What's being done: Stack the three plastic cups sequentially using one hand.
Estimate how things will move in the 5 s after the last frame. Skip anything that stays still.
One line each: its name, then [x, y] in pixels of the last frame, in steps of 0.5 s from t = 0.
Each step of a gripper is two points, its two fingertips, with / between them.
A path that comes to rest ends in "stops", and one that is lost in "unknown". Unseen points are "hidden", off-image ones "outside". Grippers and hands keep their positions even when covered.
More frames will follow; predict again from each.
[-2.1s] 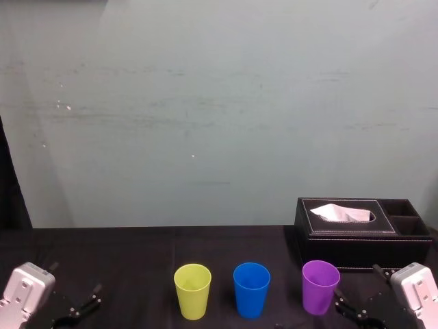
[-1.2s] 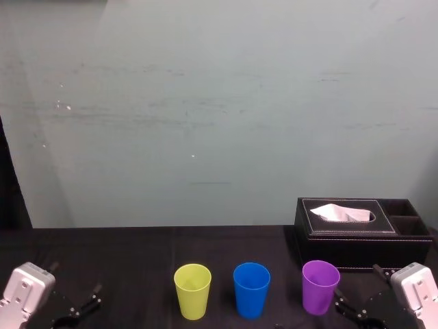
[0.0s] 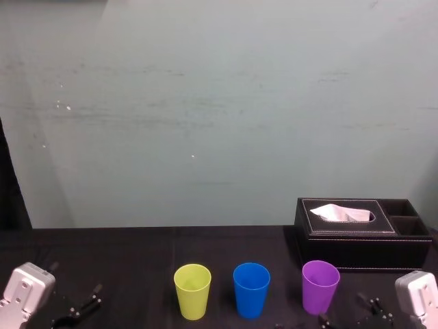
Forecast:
purple plastic cup: [320, 286] [320, 286] [320, 286] [320, 286] [320, 286] [320, 286] [320, 286] [321, 286] [320, 285] [308, 259] [287, 236]
right gripper: [321, 315]/[360, 295] [314, 313]/[353, 299] [309, 309]/[350, 298] [306, 304]/[345, 293] [303, 300]/[341, 290] [300, 297]/[337, 288] [298, 295]/[335, 286] [304, 294]/[331, 289] [304, 294]/[330, 289] [291, 270]/[318, 261] [271, 250]/[299, 238]

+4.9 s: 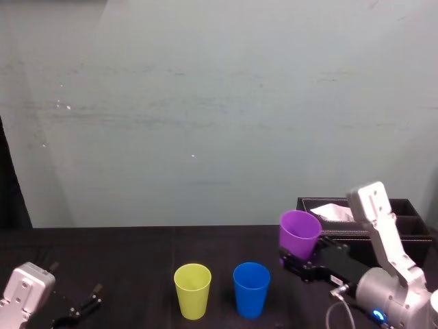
purple plastic cup: [298, 238] [248, 234] [212, 239] [196, 247] [191, 252] [191, 255] [190, 259] [190, 263] [192, 277] [192, 286] [192, 286]
right gripper: [281, 251]/[309, 239] [232, 249]/[260, 236] [198, 256]/[225, 240] [183, 264]/[209, 245] [178, 268]/[204, 249] [178, 271]/[204, 252] [177, 274]/[203, 256] [176, 275]/[203, 255] [175, 274]/[208, 249] [185, 273]/[221, 246] [212, 272]/[248, 248]

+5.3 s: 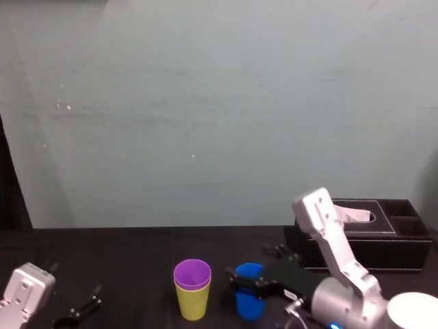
right gripper: [228, 271]/[264, 248] [239, 307]/[277, 285] [246, 318]/[284, 299] [242, 316]/[280, 297] [236, 312]/[274, 295] [233, 309]/[269, 293] [232, 306]/[267, 291] [232, 303]/[266, 289] [231, 301]/[264, 286] [229, 301]/[264, 286] [234, 299]/[260, 289]

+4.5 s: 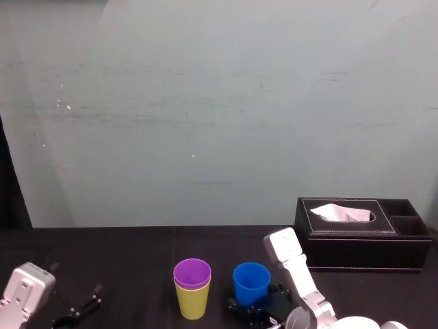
blue plastic cup: [251, 289] [252, 289] [252, 288] [252, 277] [252, 264] [239, 250] [224, 239] [215, 238] [207, 242] [200, 247] [196, 249]
right gripper: [229, 301]/[264, 286] [234, 299]/[260, 289] [235, 298]/[260, 289] [235, 289]/[260, 278] [236, 277]/[261, 266] [223, 266]/[248, 252] [207, 256]/[233, 241] [198, 256]/[224, 239] [190, 259]/[216, 243] [183, 263]/[209, 247] [179, 265]/[205, 249]

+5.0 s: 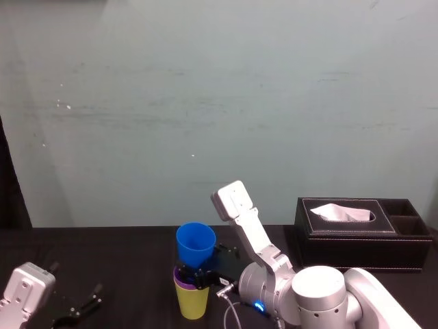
blue plastic cup: [196, 249] [196, 252] [194, 254] [193, 271] [192, 281] stops
right gripper: [179, 265]/[205, 249] [179, 267]/[205, 252] [177, 270]/[203, 253] [173, 272]/[206, 251] [172, 272]/[209, 249] [181, 262]/[219, 241] [211, 247]/[251, 232] [246, 250]/[286, 240] [259, 255]/[299, 247] stops

